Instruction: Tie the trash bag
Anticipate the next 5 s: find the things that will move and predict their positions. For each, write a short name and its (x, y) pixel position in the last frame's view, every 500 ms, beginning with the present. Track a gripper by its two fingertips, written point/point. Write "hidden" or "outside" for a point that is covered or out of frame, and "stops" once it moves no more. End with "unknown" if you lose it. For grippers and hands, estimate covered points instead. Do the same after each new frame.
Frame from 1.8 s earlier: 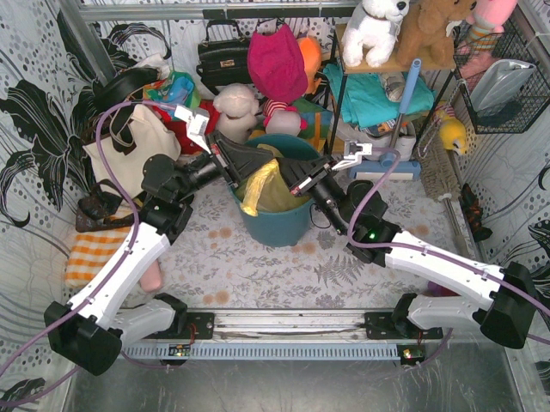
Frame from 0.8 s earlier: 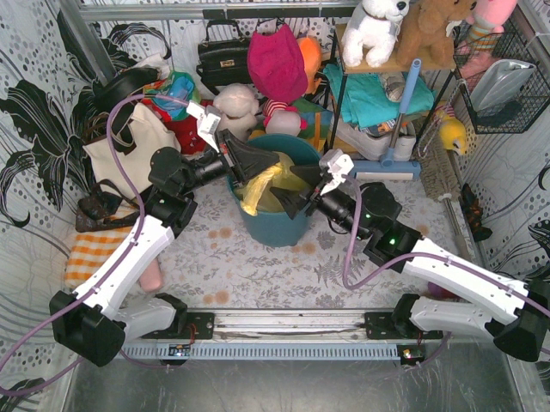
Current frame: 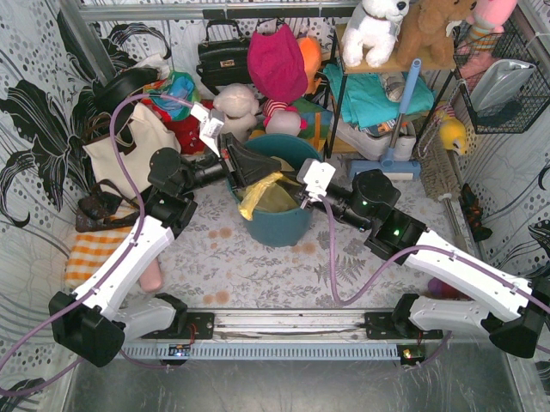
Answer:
robot's left gripper: (281, 163)/(281, 163) (280, 152)/(280, 152) (280, 144)/(280, 144) (278, 142)/(278, 142) (278, 143)/(278, 143) (277, 142)/(277, 142) (270, 131)/(271, 131) (261, 126)/(263, 127) (261, 138)/(273, 141) (269, 149)/(280, 148) (272, 144)/(272, 144)
robot's right gripper: (273, 178)/(275, 174) (271, 188)/(271, 188) (269, 196)/(269, 196) (266, 203)/(276, 181) (257, 197)/(265, 191) (259, 192)/(259, 192) (281, 215)/(281, 215) (285, 222)/(285, 222) (287, 216)/(287, 216) stops

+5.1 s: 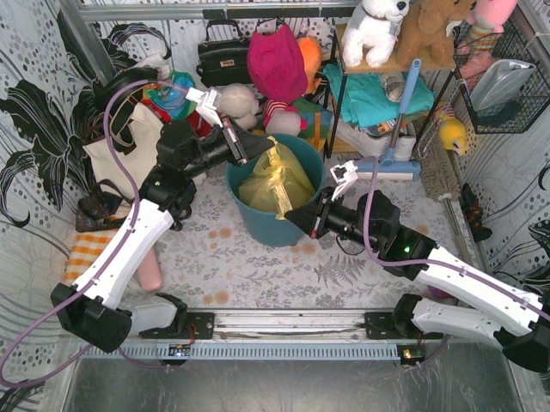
robot's left gripper: (272, 140)/(272, 140) (254, 109)/(254, 109) (250, 132)/(250, 132) (263, 124)/(263, 124) (270, 145)/(270, 145) (272, 150)/(272, 150) (271, 153)/(271, 153) (264, 114)/(264, 114) (265, 121)/(265, 121) (270, 120)/(270, 120) (273, 119)/(273, 119)
robot's right gripper: (285, 214)/(285, 214) (296, 186)/(296, 186) (299, 196)/(299, 196) (286, 212)/(307, 185) (278, 199)/(296, 170) (270, 187)/(286, 164) (272, 169)/(272, 169) (279, 178)/(279, 178) (276, 211)/(276, 211) (276, 191)/(290, 175) (278, 207)/(291, 203)

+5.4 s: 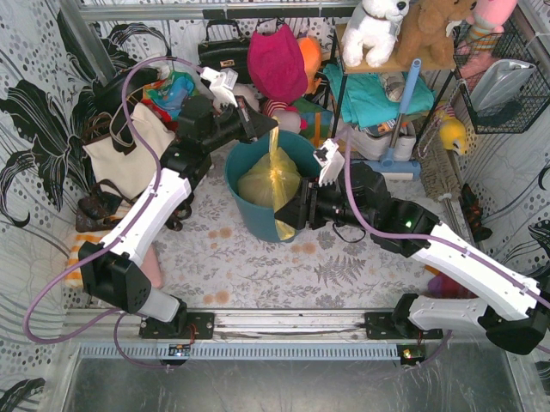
robot's left gripper: (275, 119)/(275, 119) (275, 120)/(275, 120) (277, 121)/(277, 121) (277, 122)/(277, 122) (269, 124)/(269, 124) (249, 135)/(249, 135) (237, 144)/(237, 144) (216, 135)/(216, 135) (180, 146)/(180, 146) (220, 151)/(234, 150) (238, 162)/(253, 164)
robot's right gripper: (276, 214)/(286, 211) (259, 225)/(271, 221) (261, 227)/(261, 227) (276, 225)/(276, 225) (322, 190)/(322, 190) (351, 162)/(351, 162) (372, 143)/(372, 143) (366, 131)/(366, 131) (385, 133)/(385, 133) (365, 134)/(365, 134) (357, 135)/(357, 135)

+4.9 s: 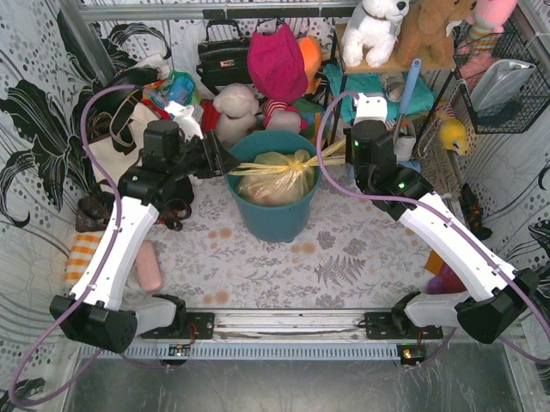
robot's left gripper: (227, 162)/(241, 162) (248, 156)/(265, 165) (243, 160)/(258, 172) (232, 153)/(241, 159) (239, 145)/(239, 145) (225, 154)/(225, 154) (219, 165)/(229, 168) (188, 162)/(213, 160) (198, 177)/(216, 166) (216, 159)/(218, 158) (205, 137)/(205, 137)
robot's right gripper: (358, 136)/(358, 136) (357, 135)/(357, 135) (358, 135)/(358, 135) (358, 135)/(358, 135) (359, 134)/(359, 134) (361, 138)/(361, 138) (353, 145)/(353, 145) (321, 148)/(321, 148) (317, 149)/(317, 149) (318, 149)/(318, 149) (349, 131)/(349, 131)

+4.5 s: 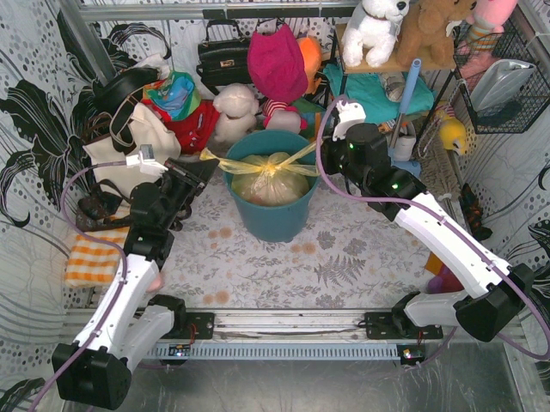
robot's left gripper: (216, 159)/(217, 158) (206, 139)/(206, 139) (204, 146)/(204, 146) (204, 160)/(204, 160) (220, 116)/(220, 116) (273, 99)/(273, 99) (267, 121)/(270, 121) (208, 98)/(231, 100) (157, 181)/(185, 165) (153, 226)/(180, 211) (167, 201)/(194, 192)
robot's right gripper: (318, 149)/(318, 149) (350, 131)/(350, 131) (349, 134)/(349, 134) (346, 148)/(346, 148) (322, 115)/(322, 115) (278, 93)/(278, 93) (275, 119)/(277, 119) (309, 97)/(329, 92) (357, 155)/(394, 156) (398, 201)/(428, 210) (395, 203)/(423, 210)

